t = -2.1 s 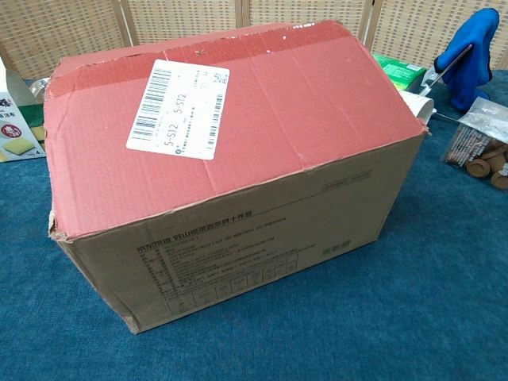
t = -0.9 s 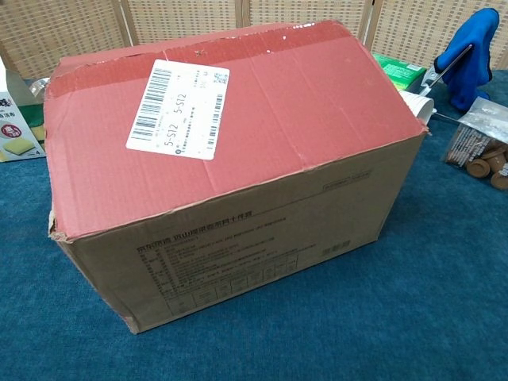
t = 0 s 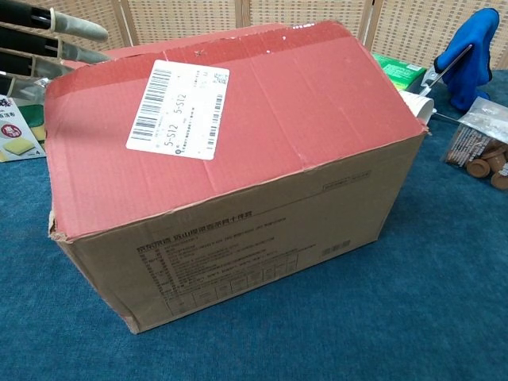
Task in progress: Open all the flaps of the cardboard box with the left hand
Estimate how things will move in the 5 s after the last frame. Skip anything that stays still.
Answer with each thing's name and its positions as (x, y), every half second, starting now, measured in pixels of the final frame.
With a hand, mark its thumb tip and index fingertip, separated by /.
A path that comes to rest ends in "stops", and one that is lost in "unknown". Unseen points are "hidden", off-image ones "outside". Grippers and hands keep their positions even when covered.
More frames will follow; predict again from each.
cardboard box with red top: (232, 168) (229, 162) (224, 152) (232, 151) (258, 202) (250, 198) (250, 198) (249, 198) (244, 192) stops
five-fingered robot hand: (2, 24)/(107, 35) (20, 0)/(127, 24) outside outside (135, 0)/(275, 13) (75, 79)/(205, 51) (94, 119)/(183, 67) (88, 127)/(166, 58) (75, 89)/(142, 20) (56, 32)/(114, 0) (67, 24)/(108, 0)

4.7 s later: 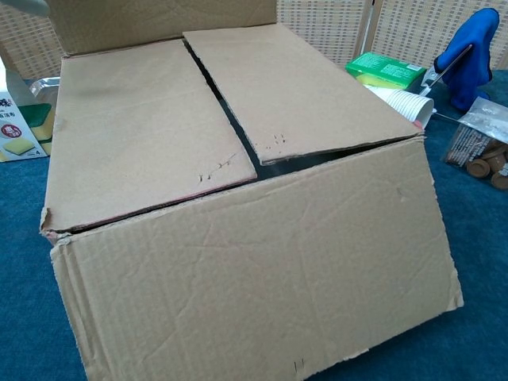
cardboard box with red top: (242, 189) (242, 190) (242, 191) (242, 191) (242, 191) (242, 191) (253, 191) (268, 189) (270, 185) (274, 182) (274, 181)
five-fingered robot hand: (48, 11)/(103, 0) (80, 32)/(112, 0) (108, 46)/(130, 0) (146, 65)/(182, 0) (192, 90)/(224, 1) (217, 97)/(249, 3) (240, 84)/(275, 2) (267, 41)/(304, 0) outside outside (324, 3)/(357, 0)

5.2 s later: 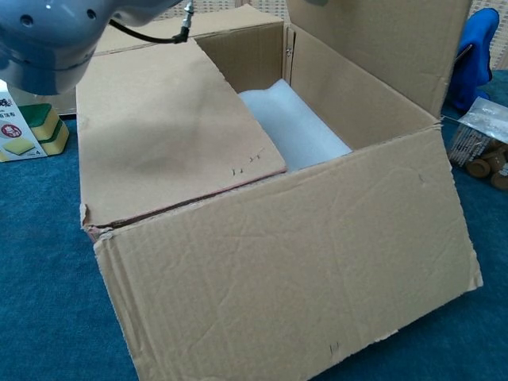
cardboard box with red top: (273, 181) (275, 181) (277, 183) (271, 190) (271, 190) (271, 190) (271, 190) (271, 190) (271, 190) (263, 192) (257, 192)
five-fingered robot hand: (324, 3)/(357, 0) outside outside outside (277, 28)/(300, 9) (227, 77)/(249, 49) (240, 95)/(261, 69) (254, 99)/(272, 74) (257, 104)/(268, 86) (246, 94)/(253, 82) (221, 58)/(229, 52)

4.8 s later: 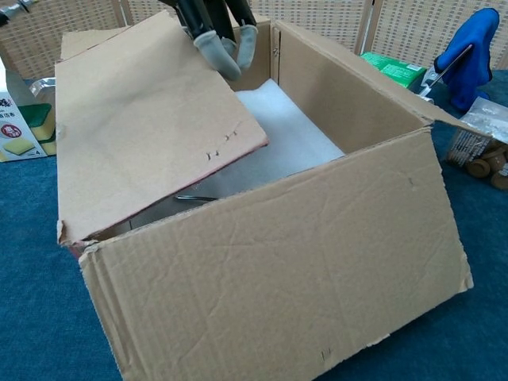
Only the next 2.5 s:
cardboard box with red top: (258, 192) (255, 192) (253, 193) (248, 192) (245, 193) (245, 195)
five-fingered robot hand: (237, 78)/(242, 69) (196, 29)/(209, 25) outside (4, 6)/(56, 10) (2, 42)/(26, 23) outside

